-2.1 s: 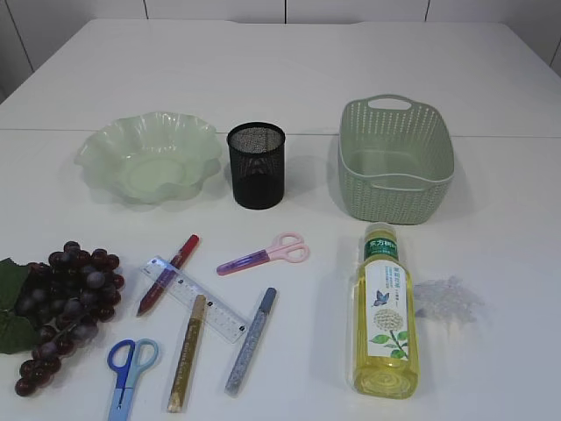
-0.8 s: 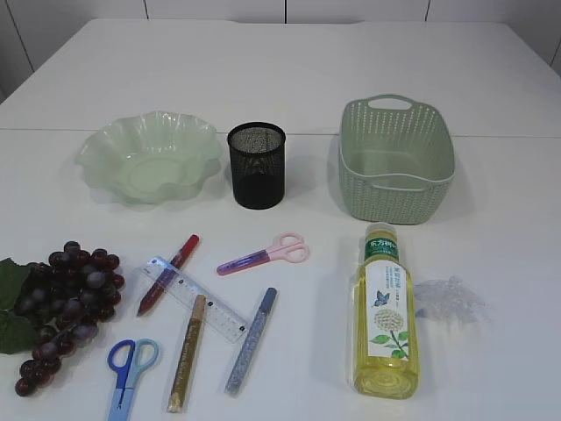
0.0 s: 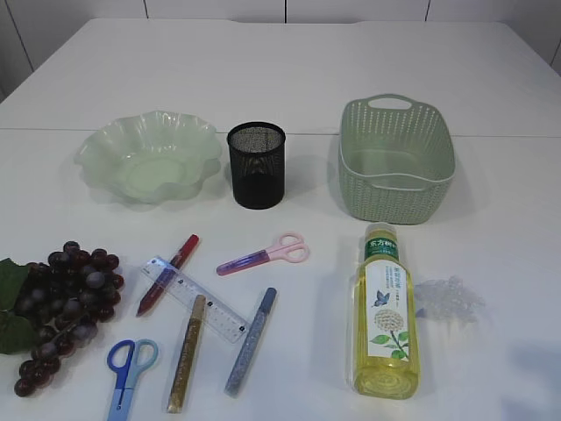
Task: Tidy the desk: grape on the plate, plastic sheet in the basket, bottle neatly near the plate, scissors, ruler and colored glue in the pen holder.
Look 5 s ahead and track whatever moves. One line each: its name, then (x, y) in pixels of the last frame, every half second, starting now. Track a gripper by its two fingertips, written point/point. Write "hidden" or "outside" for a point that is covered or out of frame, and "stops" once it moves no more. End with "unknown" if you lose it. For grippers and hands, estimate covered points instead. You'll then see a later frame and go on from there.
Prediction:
bunch of dark purple grapes: (60, 309) (60, 309) (60, 309) (60, 309) (60, 309) (55, 308) (50, 307) (44, 297) (29, 279) (25, 237) (25, 182)
robot's left gripper: outside outside/(7, 286) (47, 285)/(87, 298) (58, 300)/(96, 315) (70, 302)/(107, 317) (61, 308)/(98, 322) (66, 317)/(95, 328) (75, 316)/(82, 319) (13, 283)/(21, 285) outside outside

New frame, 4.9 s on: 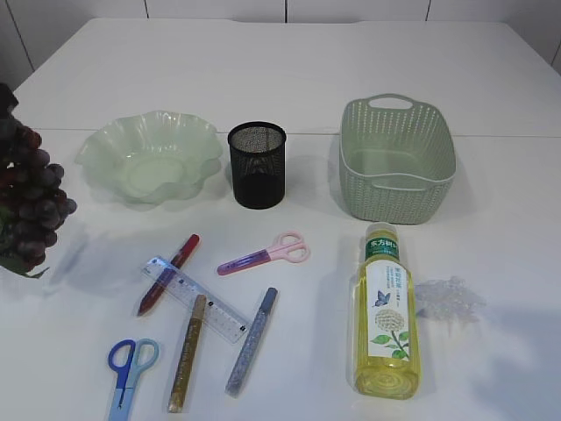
bunch of dark purple grapes: (25, 197) (30, 100) (72, 68) (104, 97) (136, 126) (157, 146) (159, 146) (163, 148) (169, 151) stops
robot's left gripper: outside outside (40, 16)/(50, 15) (102, 65)/(111, 65) (126, 106)/(135, 106) (136, 140)/(145, 139) (124, 138)/(157, 136) (114, 115)/(149, 114) (73, 94)/(114, 95) (45, 28)/(91, 25) outside
robot's right gripper: outside outside outside outside outside outside outside outside outside outside (533, 286)/outside

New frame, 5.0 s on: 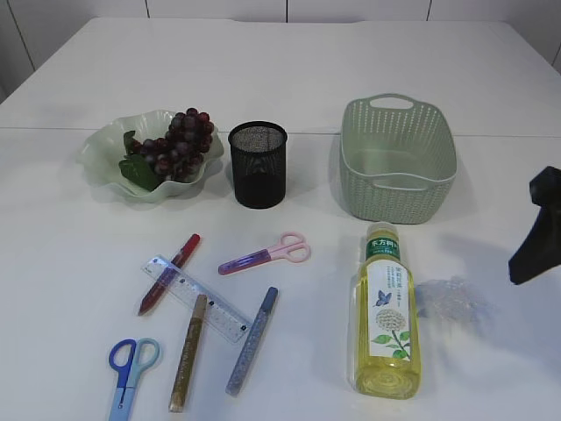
crumpled clear plastic sheet: (448, 300) (448, 300) (448, 300) (448, 300) (451, 303) (454, 309) (452, 312) (449, 316) (445, 319) (445, 290) (446, 223)
robot's right gripper: (523, 281)/outside (489, 231)/(540, 247) (447, 263)/(497, 264) (445, 283)/(493, 282) (434, 293)/(481, 292) (431, 301)/(477, 300) (434, 308)/(481, 307) (424, 308)/(471, 311) (433, 309)/(452, 310) (437, 302)/(441, 302) (452, 267)/(457, 267)

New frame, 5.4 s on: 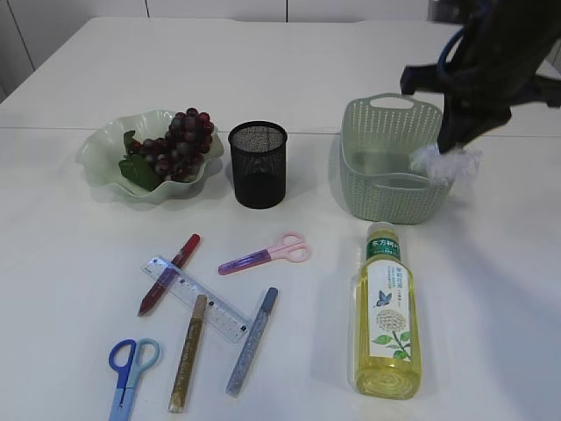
crumpled clear plastic sheet: (446, 163) (418, 97) (414, 143) (399, 180) (399, 182) (399, 182) (399, 182) hidden hidden hidden hidden
robot's right gripper: (444, 146)/(448, 146) (418, 77)/(422, 78) (409, 99)/(430, 100) (388, 98)/(431, 102) (397, 49)/(441, 54) (467, 81)/(525, 91) (465, 231)/(535, 243) (412, 261)/(490, 278) (361, 308)/(432, 319) (354, 314)/(420, 323) (351, 327)/(416, 336)

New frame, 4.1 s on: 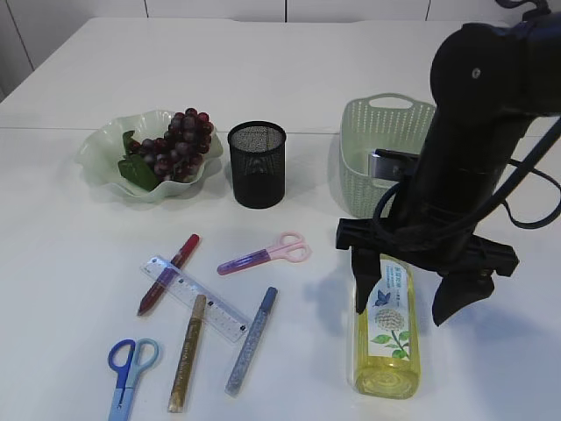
bottle of yellow tea: (385, 316) (385, 316) (385, 316) (385, 316) (385, 315) (387, 311) (392, 298) (391, 268) (388, 234) (380, 205) (354, 199)
robot's right gripper: (360, 308)/(430, 318) (352, 314)/(419, 324) (350, 334)/(415, 341) (349, 355)/(412, 359) (357, 354)/(403, 357) (360, 355)/(404, 354) (370, 341)/(409, 331) (377, 311)/(414, 293) (381, 274)/(419, 257) (362, 276)/(398, 258) (339, 273)/(373, 254)

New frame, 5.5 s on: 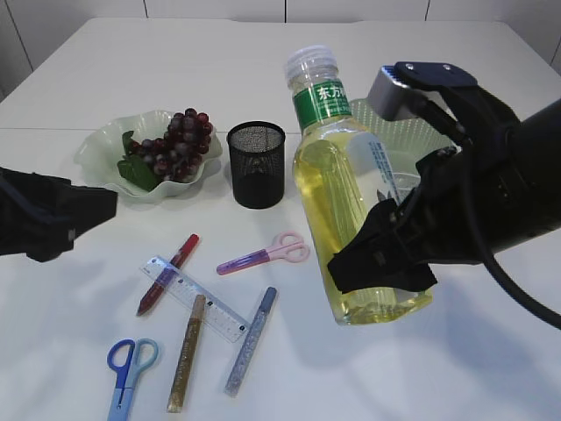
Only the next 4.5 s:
bottle of yellow tea: (351, 197) (329, 185) (306, 161) (300, 152) (299, 148) (298, 145) (298, 144) (296, 139) (288, 120) (267, 106)
robot's left gripper: (65, 190)/(104, 199) (47, 137)/(75, 144) (42, 154)/(71, 158) (78, 197)/(106, 202) (81, 167)/(109, 169) (126, 201)/(156, 201) (163, 206)/(188, 205) (168, 165)/(176, 158) (175, 84)/(179, 77) (130, 73)/(134, 65)
robot's right gripper: (339, 274)/(372, 253) (325, 269)/(355, 245) (294, 245)/(322, 217) (290, 238)/(317, 210) (290, 232)/(317, 203) (289, 230)/(316, 201) (289, 230)/(316, 201) (289, 230)/(316, 201) (269, 203)/(299, 179) (255, 183)/(283, 156)

